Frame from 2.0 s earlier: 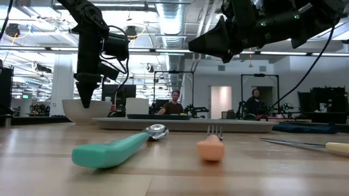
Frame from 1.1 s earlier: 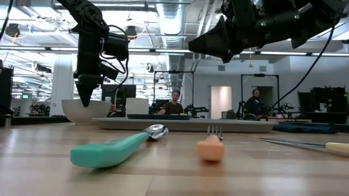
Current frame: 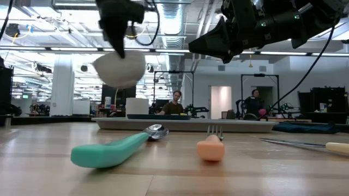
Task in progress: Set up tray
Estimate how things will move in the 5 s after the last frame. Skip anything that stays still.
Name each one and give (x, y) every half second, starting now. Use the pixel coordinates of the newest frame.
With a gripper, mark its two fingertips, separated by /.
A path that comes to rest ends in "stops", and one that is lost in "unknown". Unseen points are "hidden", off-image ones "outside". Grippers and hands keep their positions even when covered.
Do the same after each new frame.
white bowl: (120, 69) (150, 83) (154, 94) (157, 101) (156, 102) (157, 105) (159, 108) stops
robot's left gripper: (124, 59)/(124, 59) (153, 75)/(153, 75) (158, 93)/(158, 93) (160, 93)/(160, 93) (156, 98)/(156, 98) (159, 97)/(159, 97) (159, 97)/(159, 97) (152, 84)/(153, 83) (158, 22)/(159, 18) (116, 27)/(113, 20) (104, 25)/(99, 18)
robot's right gripper: (189, 47)/(189, 49) (191, 50)/(191, 52) (202, 34)/(201, 37) (205, 31)/(204, 33) (205, 31)/(204, 33) (205, 31)/(204, 33) (205, 31)/(204, 33) (205, 31)/(204, 33) (207, 39)/(206, 42) (206, 45)/(205, 49) (212, 72)/(213, 73)

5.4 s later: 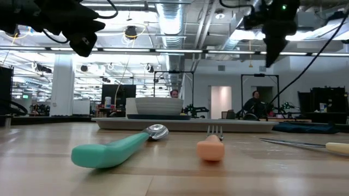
dark blue cloth napkin: (305, 128) (305, 128) (305, 128) (305, 128) (306, 125) (301, 106) (281, 84) (258, 87) (235, 90) (222, 98) (216, 108)
robot's left gripper: (103, 25)/(98, 18) (105, 29)/(101, 22) (106, 31)/(102, 24) (105, 33)/(101, 26) (105, 33)/(101, 26) (105, 33)/(101, 26) (105, 34)/(101, 27) (105, 35)/(100, 29) (105, 36)/(100, 30) (103, 39)/(99, 33) (102, 41)/(98, 35)
robot's right gripper: (269, 69)/(269, 68) (288, 109)/(287, 108) (302, 129)/(299, 128) (309, 137)/(307, 136) (321, 131)/(321, 131) (301, 86)/(301, 86) (282, 15)/(282, 15) (248, 28)/(248, 28) (229, 53)/(229, 53) (220, 92)/(220, 92) (214, 94)/(214, 94)

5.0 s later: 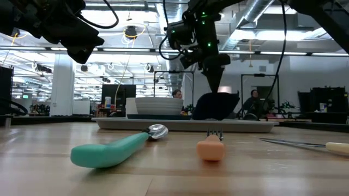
dark blue cloth napkin: (216, 107) (217, 111) (217, 113) (217, 115) (217, 117) (217, 118) stops
robot's left gripper: (102, 41)/(98, 35) (102, 41)/(98, 35) (102, 41)/(98, 35) (102, 41)/(98, 35) (102, 41)/(98, 35) (102, 41)/(98, 35) (103, 44)/(100, 37) (106, 53)/(103, 48) (109, 77)/(105, 72) (81, 65)/(70, 58) (41, 18)/(22, 8)
robot's right gripper: (215, 94)/(215, 94) (216, 102)/(216, 102) (213, 104)/(213, 104) (213, 104)/(213, 104) (213, 104)/(212, 104) (222, 95)/(221, 94) (212, 68)/(212, 70) (211, 79)/(213, 82) (202, 42)/(202, 49) (211, 9)/(210, 22) outside

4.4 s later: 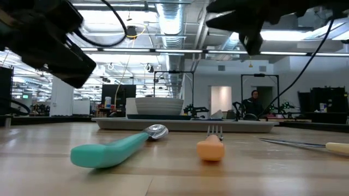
robot's left gripper: (88, 71)/(80, 65) (45, 22)/(26, 13) outside outside outside outside outside outside outside outside outside
robot's right gripper: (208, 12)/(208, 23) outside (264, 35)/(268, 46) (335, 58)/(343, 71) (327, 87)/(332, 98) (343, 102)/(338, 114) (344, 102)/(344, 114) (344, 100)/(345, 118) (294, 105)/(303, 118) (184, 50)/(198, 70) (192, 79)/(203, 90)

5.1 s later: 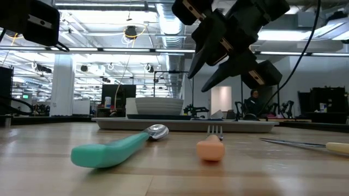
orange-handled fork: (212, 144) (212, 144) (212, 144) (212, 144) (212, 144) (212, 144) (211, 144) (211, 144) (221, 143) (244, 142) (267, 140)
robot's right gripper: (191, 79)/(203, 90) (195, 85)/(219, 104) (201, 92)/(225, 109) (198, 112)/(224, 129) (206, 119)/(231, 133) (200, 138)/(227, 152) (207, 149)/(233, 160) (218, 154)/(230, 158) (220, 155)/(231, 159) (228, 156)/(233, 158) (240, 140)/(241, 140)

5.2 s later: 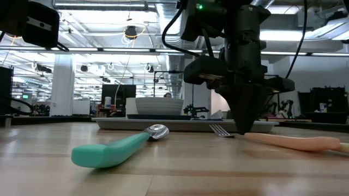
orange-handled fork: (276, 139) (276, 139) (274, 139) (273, 139) (273, 139) (272, 139) (272, 139) (275, 139) (269, 124) (257, 99) (232, 102)
cream-handled knife: (320, 145) (320, 145) (320, 145) (320, 145) (320, 145) (320, 145) (320, 145) (321, 145) (325, 145) (330, 145) (332, 145)
robot's right gripper: (243, 135)/(243, 135) (243, 136)/(243, 136) (240, 135)/(245, 136) (237, 135)/(248, 136) (232, 134)/(243, 135) (232, 134)/(242, 135) (231, 136)/(241, 137) (238, 152)/(247, 152) (227, 137)/(228, 137) (228, 104)/(228, 104) (215, 103)/(215, 103)

